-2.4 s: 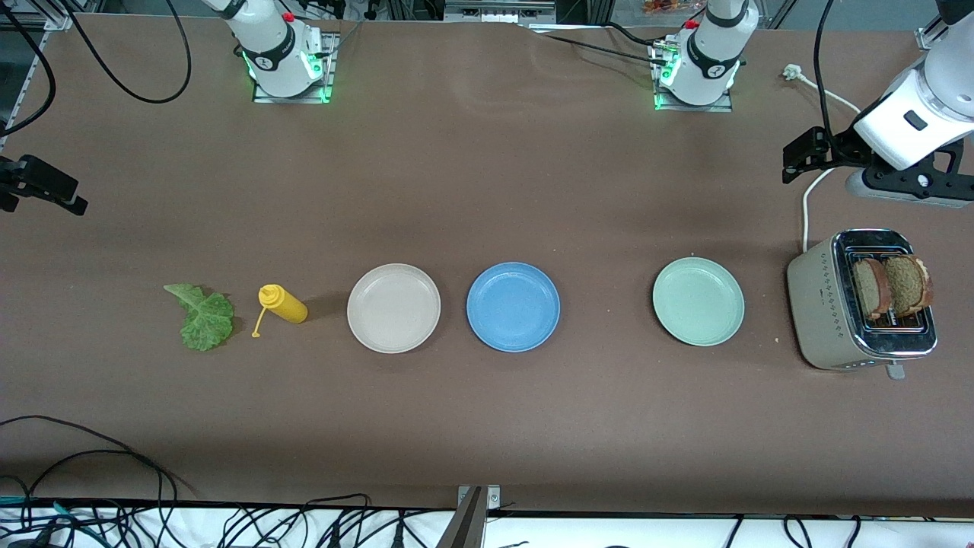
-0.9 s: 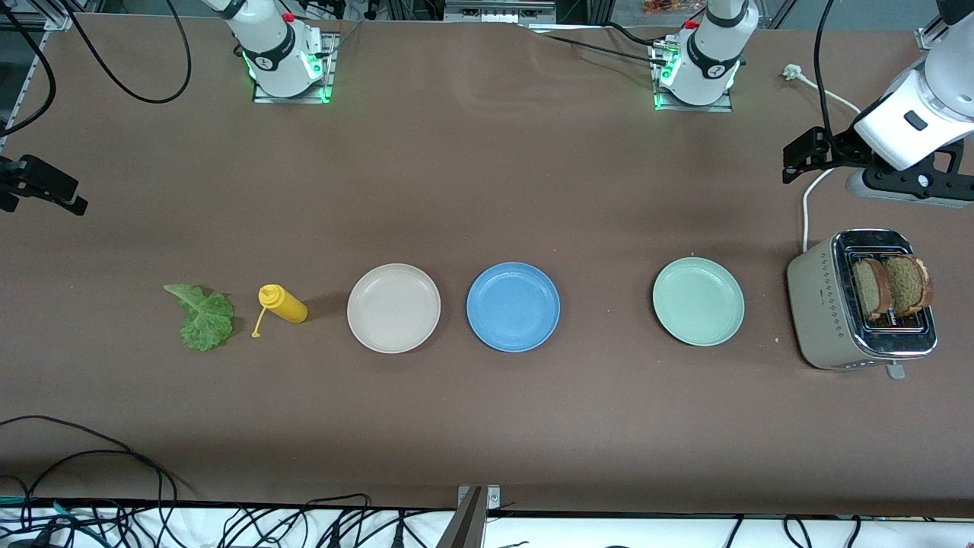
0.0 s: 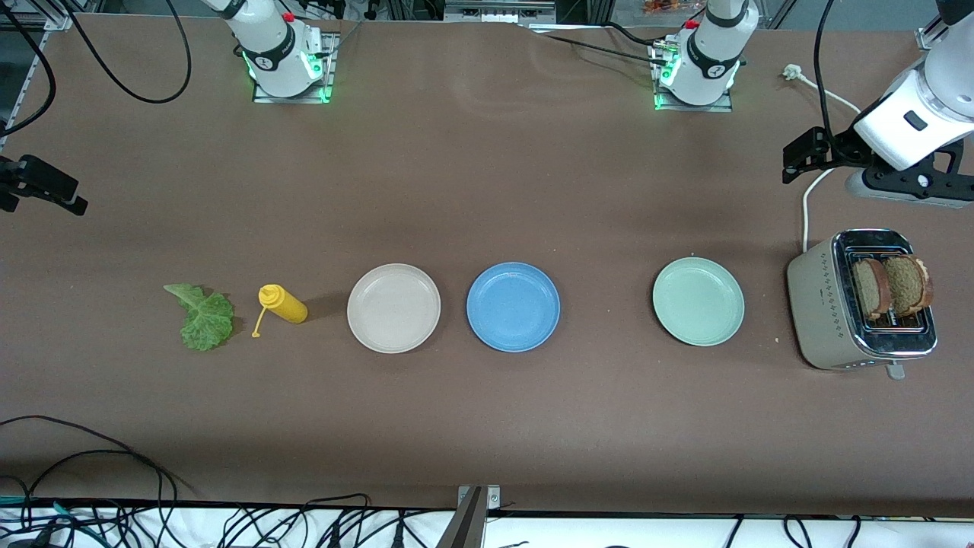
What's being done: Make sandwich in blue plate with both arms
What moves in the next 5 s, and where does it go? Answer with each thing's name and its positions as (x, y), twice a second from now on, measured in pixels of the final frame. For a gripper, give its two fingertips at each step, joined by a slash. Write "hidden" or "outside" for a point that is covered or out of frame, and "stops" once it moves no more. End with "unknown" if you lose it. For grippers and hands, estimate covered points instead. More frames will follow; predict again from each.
robot's left gripper: (787, 177)/(848, 185) (776, 177)/(838, 186) (774, 177)/(835, 187) (781, 180)/(842, 188) (802, 191)/(861, 195) (835, 221)/(892, 220) (874, 263)/(931, 266) (848, 282)/(897, 287) (850, 289)/(877, 292) (871, 286)/(878, 286) (886, 277)/(894, 278)

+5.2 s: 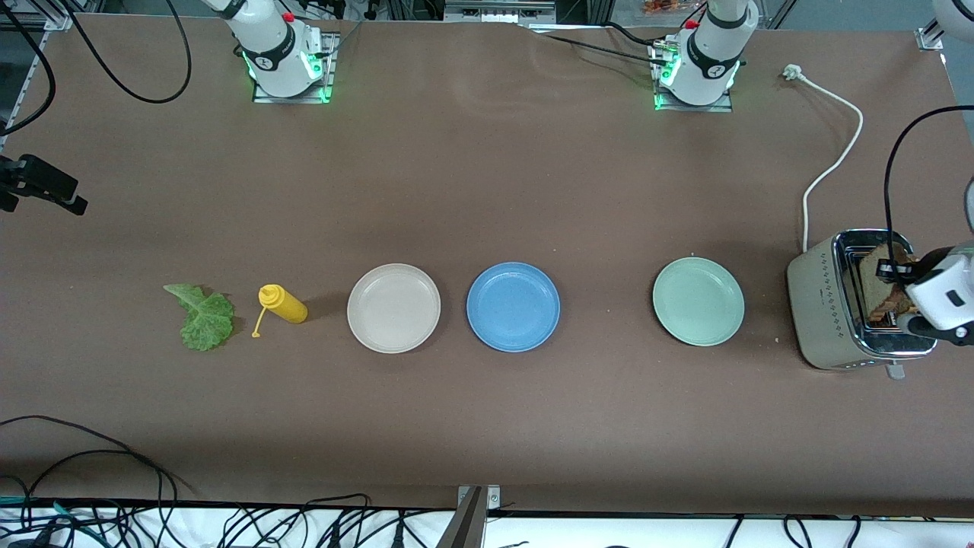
bread slice: (883, 283) (804, 282) (726, 280) (647, 285) (569, 291) (524, 293) (516, 295) (514, 301) (529, 309) stops
robot's left gripper: (886, 276)/(892, 277) (859, 271)/(865, 273) (765, 261)/(771, 264) (621, 276)/(625, 278) (553, 296)/(556, 297) (531, 290)/(533, 291) (530, 294)/(532, 296) (523, 293)/(529, 301) (547, 296)/(563, 320) (575, 297)/(597, 325) (629, 296)/(665, 324)

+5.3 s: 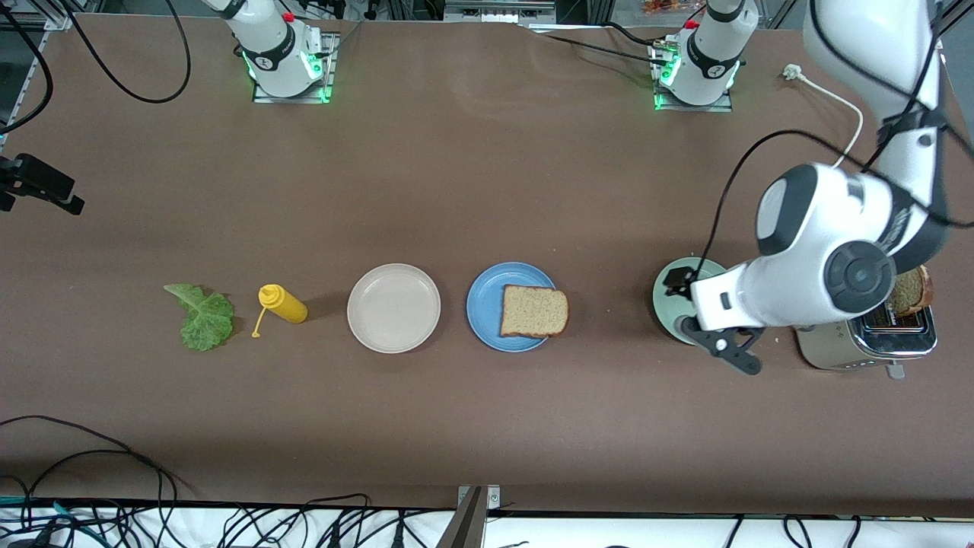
robot's left gripper: (672, 289)/(715, 317) (730, 229)/(785, 255) (757, 203)/(817, 224) (775, 175)/(834, 192) (802, 153)/(861, 167) (793, 147)/(852, 162) stops
robot's right gripper: (13, 205)/(77, 209) (15, 205)/(79, 209) (24, 208)/(89, 209) (67, 265)/(127, 256) (102, 306)/(156, 294) (119, 324)/(167, 311) (148, 329)/(191, 315) (170, 320)/(208, 304) (171, 324)/(207, 306) (185, 319)/(200, 311) (194, 315)/(194, 315)

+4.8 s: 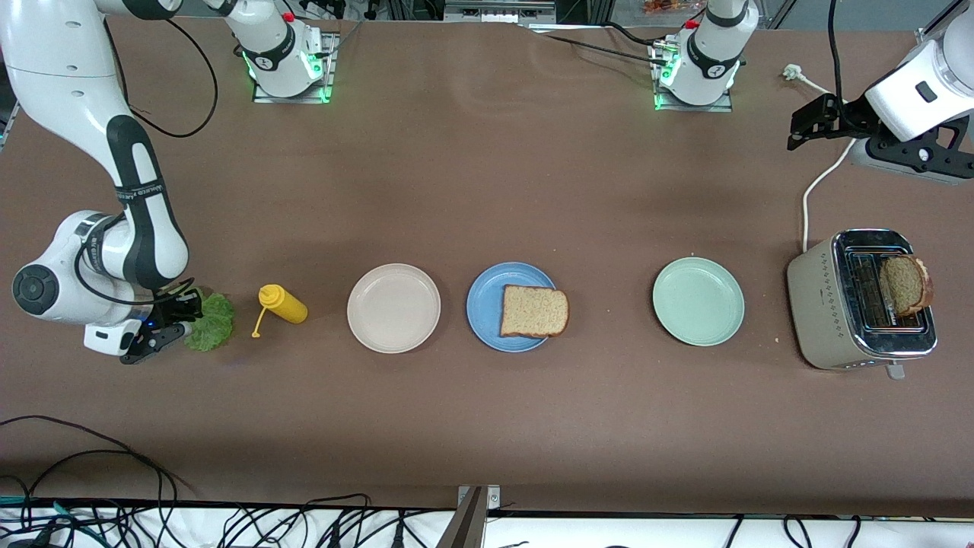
green lettuce leaf: (205, 317) (207, 317) (207, 317) (207, 317) (208, 317) (208, 317) (206, 319) (208, 317) (212, 309) (205, 297) (212, 270)
robot's right gripper: (191, 317)/(196, 314) (194, 315)/(195, 315) (186, 315)/(187, 315) (183, 319)/(192, 313) (176, 331)/(209, 311) (185, 334)/(217, 314) (198, 329)/(207, 323) (204, 325)/(204, 325) (200, 320)/(200, 319) (185, 304)/(185, 304) (186, 276)/(187, 275)

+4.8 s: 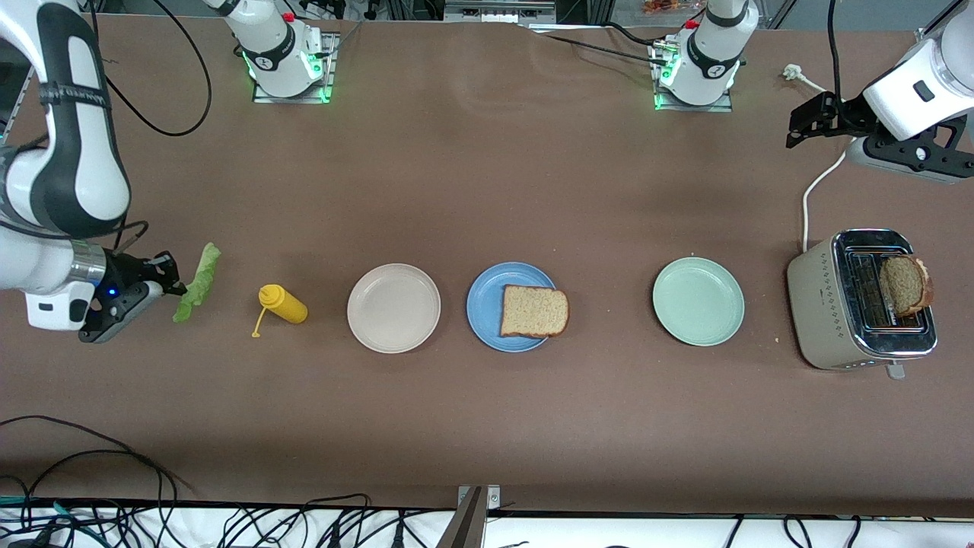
green lettuce leaf: (198, 283) (236, 252) (314, 236) (394, 231) (468, 248) (520, 276) (531, 291) (531, 291) (533, 290) (521, 314) (515, 322)
robot's right gripper: (180, 288)/(180, 288) (220, 255)/(221, 254) (288, 232)/(289, 232) (377, 233)/(377, 233) (470, 245)/(470, 245) (509, 274)/(509, 274) (520, 289)/(520, 289) (520, 289)/(520, 289) (518, 285)/(519, 285) (501, 306)/(501, 306) (501, 306)/(512, 307)

